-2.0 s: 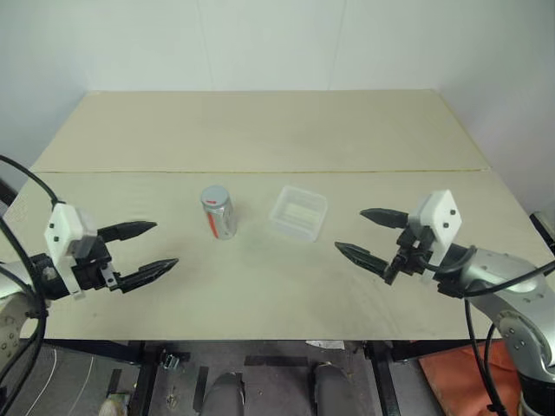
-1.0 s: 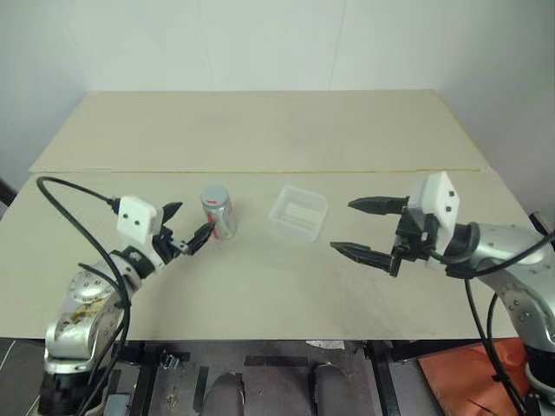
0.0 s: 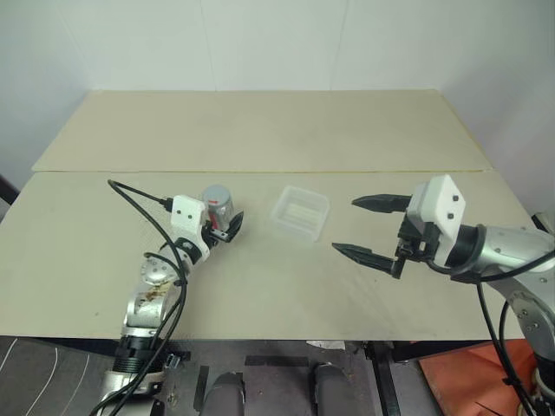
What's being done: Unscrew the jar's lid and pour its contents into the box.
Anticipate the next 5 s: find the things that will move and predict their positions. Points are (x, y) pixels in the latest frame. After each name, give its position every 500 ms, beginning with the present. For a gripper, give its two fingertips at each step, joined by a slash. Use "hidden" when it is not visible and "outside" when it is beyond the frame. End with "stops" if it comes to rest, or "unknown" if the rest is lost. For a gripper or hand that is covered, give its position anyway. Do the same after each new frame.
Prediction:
clear jar with red stripe: (220, 214) (220, 214) (229, 196) (267, 208) (270, 207) (272, 215) (268, 224) (261, 220) stops
gray lid with red mark: (216, 196) (216, 196) (224, 176) (264, 182) (268, 181) (270, 190) (265, 202) (257, 197) (258, 195) stops
left gripper: (208, 199)/(243, 211) (211, 198)/(241, 205) (221, 180)/(250, 191) (276, 196)/(285, 215) (282, 195)/(292, 214) (286, 203)/(294, 225) (287, 213)/(289, 239) (285, 207)/(284, 233) (283, 205)/(284, 229) stops
right gripper: (351, 202)/(331, 244) (356, 198)/(335, 241) (334, 179)/(312, 225) (273, 148)/(251, 193) (267, 159)/(249, 191) (260, 172)/(252, 204) (261, 184)/(262, 226) (267, 178)/(264, 224) (261, 168)/(249, 214) (255, 159)/(234, 203) (253, 166)/(232, 205)

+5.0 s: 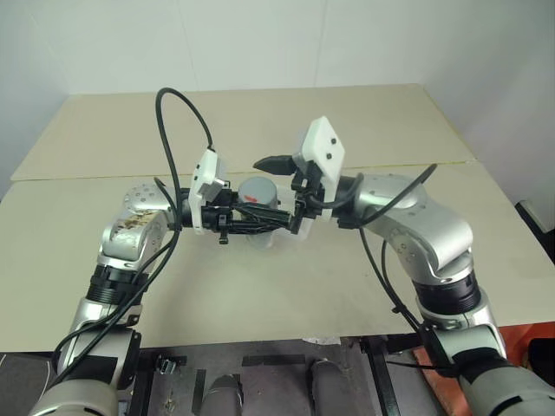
gray lid with red mark: (258, 192) (245, 194) (256, 192) (258, 191) (254, 192) (254, 194) (256, 193) (256, 192) stops
right gripper: (253, 166)/(232, 205) (319, 143)/(294, 176) (291, 153)/(271, 198) (253, 157)/(232, 201) (265, 160)/(245, 204) (297, 152)/(274, 189) (269, 146)/(247, 190) (244, 154)/(222, 198) (255, 165)/(233, 205) (274, 164)/(253, 204) (295, 159)/(274, 198)

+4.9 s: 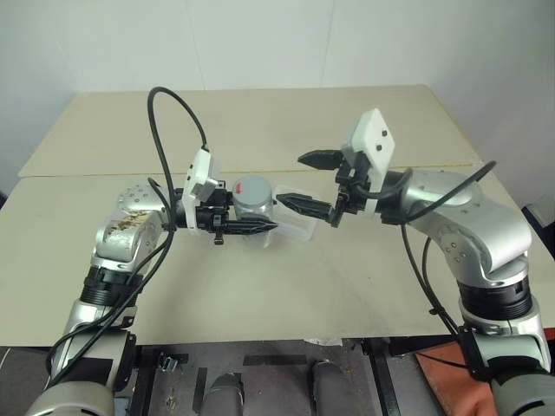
clear jar with red stripe: (255, 215) (257, 215) (258, 215) (258, 215) (257, 214) (241, 198) (248, 169) (263, 138) (288, 154) (280, 140) (247, 157)
gray lid with red mark: (251, 191) (254, 191) (254, 191) (254, 191) (267, 155) (346, 198) (364, 224) (363, 238) stops
left gripper: (277, 201)/(278, 225) (278, 202)/(281, 225) (279, 202)/(281, 225) (279, 202)/(281, 225) (279, 203)/(281, 226) (256, 185)/(266, 206) (254, 160)/(263, 164) (271, 139)/(283, 121) (299, 160)/(311, 148) (287, 140)/(295, 126) (245, 149)/(261, 144)
right gripper: (297, 159)/(276, 197) (287, 158)/(266, 203) (259, 167)/(239, 211) (248, 172)/(232, 206) (260, 138)/(243, 164) (341, 186)/(325, 199) (359, 196)/(338, 213) (356, 192)/(332, 217) (349, 185)/(325, 214) (347, 181)/(323, 211) (345, 186)/(322, 215)

